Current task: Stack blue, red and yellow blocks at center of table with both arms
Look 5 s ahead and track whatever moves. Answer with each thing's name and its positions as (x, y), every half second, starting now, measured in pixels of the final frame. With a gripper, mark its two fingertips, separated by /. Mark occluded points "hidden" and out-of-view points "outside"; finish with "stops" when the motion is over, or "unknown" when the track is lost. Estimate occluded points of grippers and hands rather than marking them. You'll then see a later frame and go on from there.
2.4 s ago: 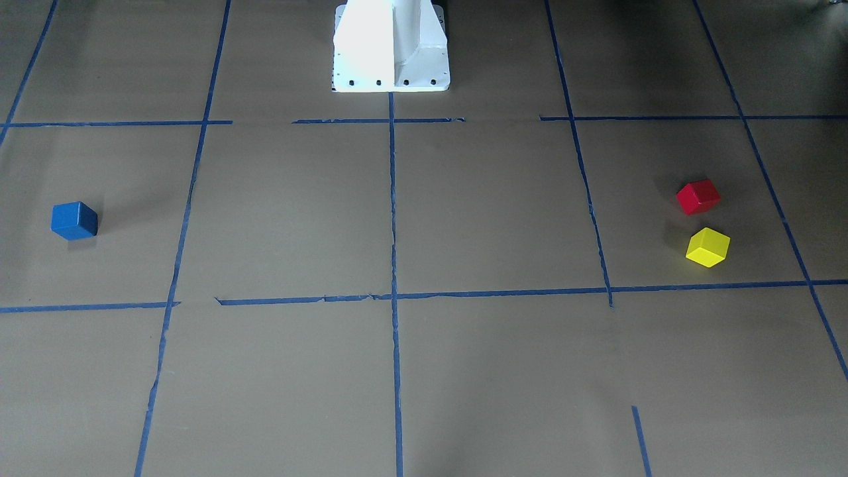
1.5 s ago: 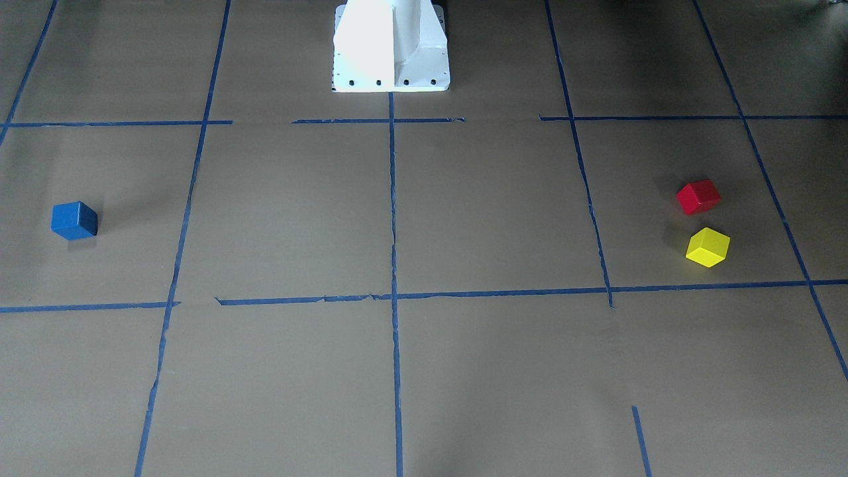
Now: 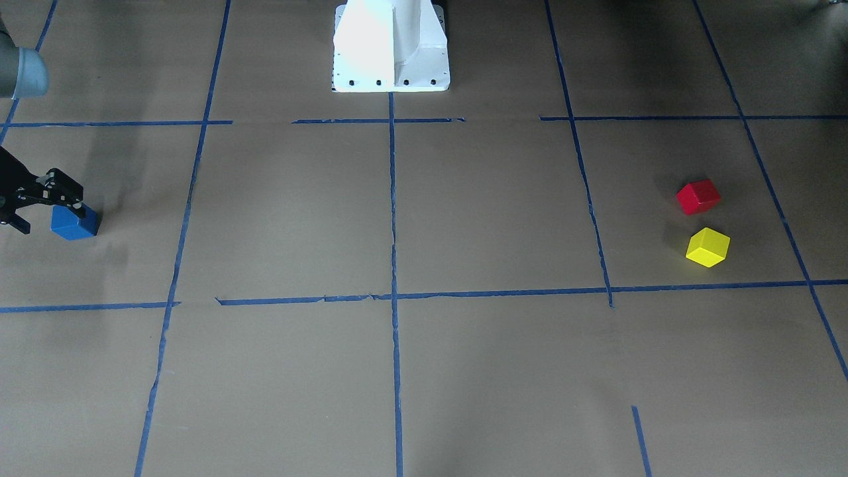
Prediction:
blue block: (74, 220) (74, 220) (90, 225) (114, 234) (232, 233) (358, 223) (401, 215) stops
robot's right gripper: (89, 213)/(39, 227) (99, 214)/(51, 227) (102, 215)/(59, 226) (117, 222)/(89, 230) (244, 234)/(216, 238) (387, 220)/(360, 220) (416, 210)/(390, 211) (412, 212)/(386, 212) (417, 211)/(381, 213) (416, 214)/(370, 217) (320, 239)/(267, 249)

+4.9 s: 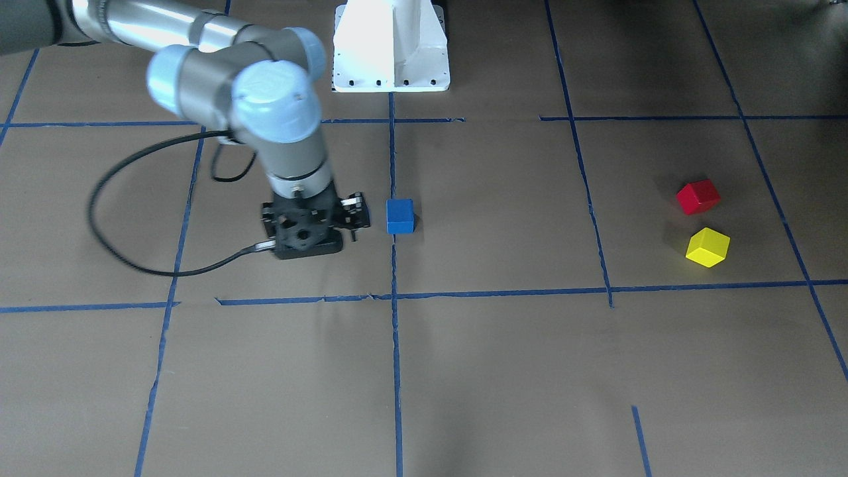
red block: (698, 197) (698, 197) (698, 197) (698, 197) (698, 197) (698, 197) (698, 197) (697, 197) (672, 196) (576, 197) (479, 197)
robot's left gripper: outside outside outside/(821, 152) (790, 172)/(745, 167) (753, 188)/(713, 190) (729, 196)/(690, 200) (719, 197)/(680, 201) (708, 199)/(677, 202) (686, 202)/(663, 204) (604, 214)/(579, 210) (493, 202)/(465, 200)
robot's right gripper: (356, 231)/(304, 238) (148, 265)/(87, 287) outside outside stops

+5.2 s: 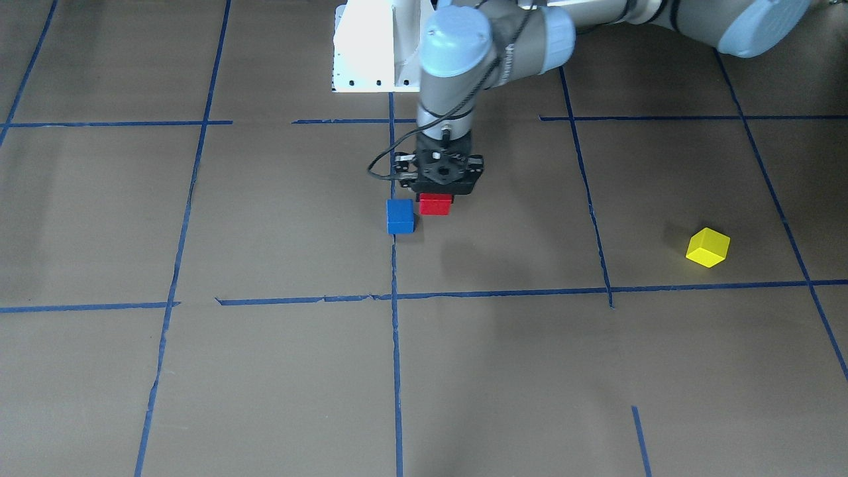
red block: (435, 197) (410, 199) (394, 200) (396, 201) stops
robot's left gripper: (452, 202)/(423, 201) (410, 206)/(382, 206) (410, 206)/(382, 206) (413, 208)/(385, 208) (413, 209)/(386, 209) (413, 209)/(386, 210) (417, 209)/(386, 209) (425, 207)/(378, 207) (471, 200)/(421, 200) (599, 221)/(548, 212) (728, 242)/(676, 224)

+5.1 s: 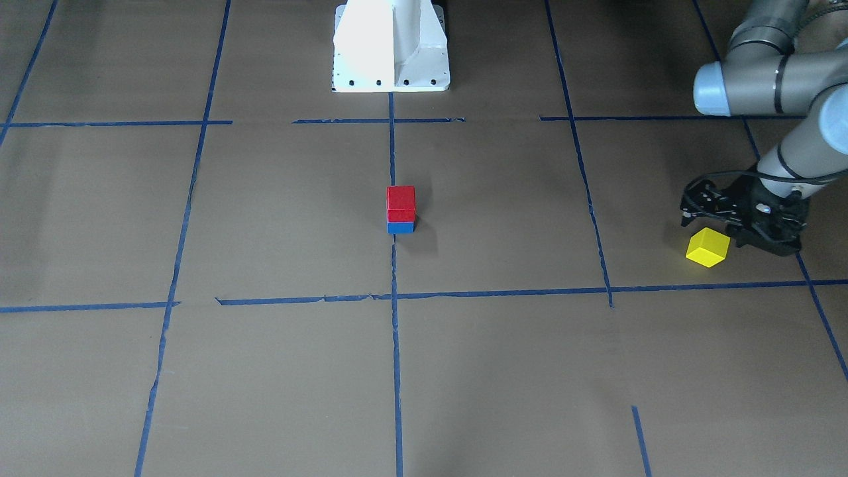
yellow block: (708, 246) (708, 246) (708, 246) (708, 246) (692, 248) (667, 251) (642, 253) (583, 239) (499, 212) (416, 186) (406, 186)
robot's left gripper: (736, 243)/(686, 225) (759, 255)/(712, 237) (754, 255)/(707, 240) (728, 250)/(684, 235) (722, 249)/(679, 235) (705, 249)/(680, 241) (680, 260)/(653, 253) (591, 244)/(564, 243) (490, 195)/(461, 196) (425, 180)/(395, 181) (414, 188)/(385, 190)

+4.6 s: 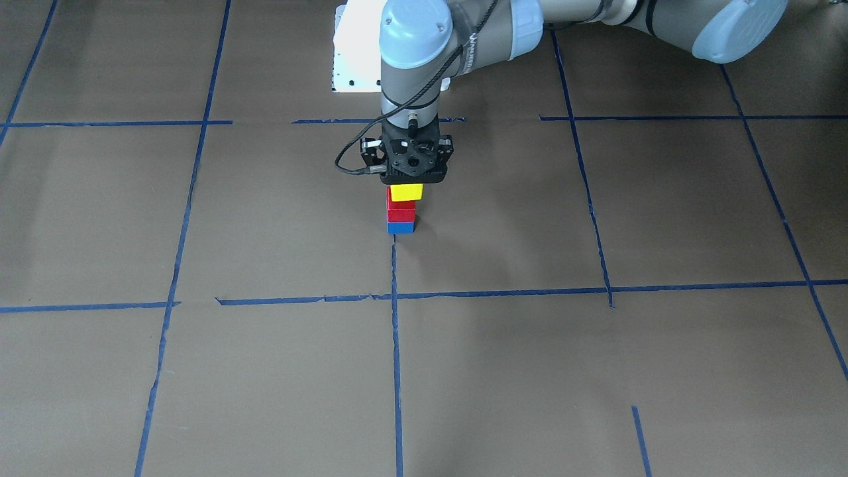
robot's left gripper: (421, 181)/(392, 182) (414, 189)/(385, 191) (417, 192)/(388, 194) (415, 192)/(386, 193) (414, 191)/(386, 192) (413, 191)/(384, 192) (416, 190)/(382, 192) (424, 178)/(372, 179) (514, 178)/(461, 171) (693, 197)/(636, 186) outside/(809, 162)

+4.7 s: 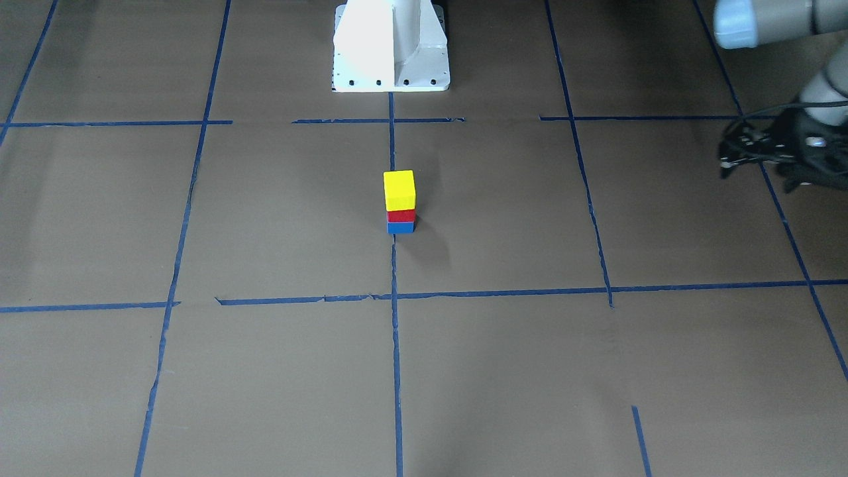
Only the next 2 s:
robot's left gripper: (781, 190)/(722, 177) outside outside outside outside

